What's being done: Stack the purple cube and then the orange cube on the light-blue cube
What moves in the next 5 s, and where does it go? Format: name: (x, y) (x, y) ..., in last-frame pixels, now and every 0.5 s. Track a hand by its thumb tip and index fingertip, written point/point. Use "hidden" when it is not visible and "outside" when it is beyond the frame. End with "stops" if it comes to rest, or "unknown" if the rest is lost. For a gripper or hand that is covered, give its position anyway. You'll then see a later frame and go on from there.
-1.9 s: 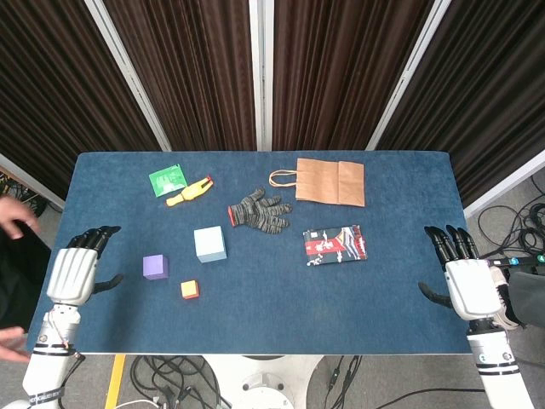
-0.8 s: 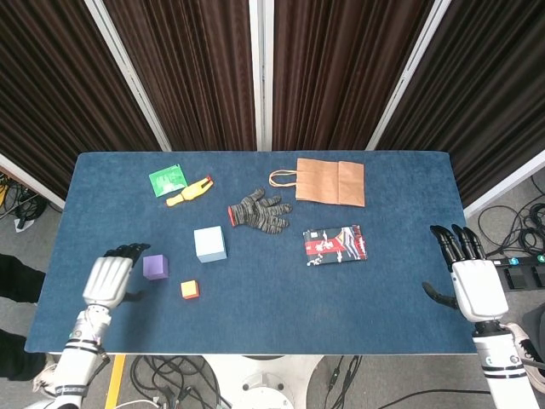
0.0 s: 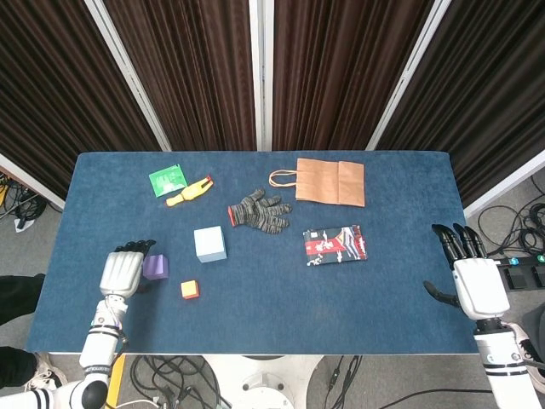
purple cube: (156, 267) (156, 267) (153, 253) (168, 240) (193, 237) (204, 237) stops
left robot hand: (152, 286)/(156, 242) (155, 280)/(159, 242) (153, 266)/(156, 227) (168, 253)/(172, 212) (193, 248)/(200, 208) (204, 248)/(212, 210) (207, 248)/(215, 211) (205, 249)/(213, 211) (196, 252)/(203, 203) (139, 270)/(135, 218) (152, 308)/(158, 262)
right robot hand: (424, 282)/(432, 225) (425, 280)/(433, 224) (426, 280)/(435, 223) (427, 280)/(435, 224) (429, 279)/(438, 223) (432, 278)/(442, 221) stops

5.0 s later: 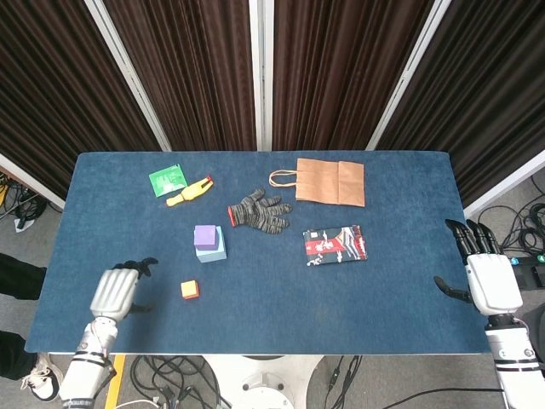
orange cube: (190, 290) (190, 290) (190, 290) (190, 290) (190, 290) (187, 290) (136, 263) (154, 235) (188, 227) (202, 231) (204, 232)
left robot hand: (152, 308)/(158, 262) (178, 314)/(186, 278) (187, 308)/(195, 271) (189, 302)/(197, 268) (191, 300)/(202, 268) (190, 297)/(198, 271) (141, 271)/(143, 241) (158, 243)/(161, 212) (192, 236)/(201, 207) (206, 240)/(219, 212) (208, 240)/(221, 214)

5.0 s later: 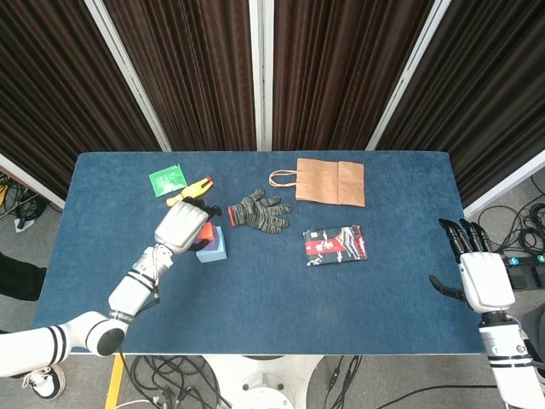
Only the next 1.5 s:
left robot hand: (208, 240)/(221, 214) (206, 242)/(219, 216) (206, 245)/(221, 211) (172, 236)/(186, 188)

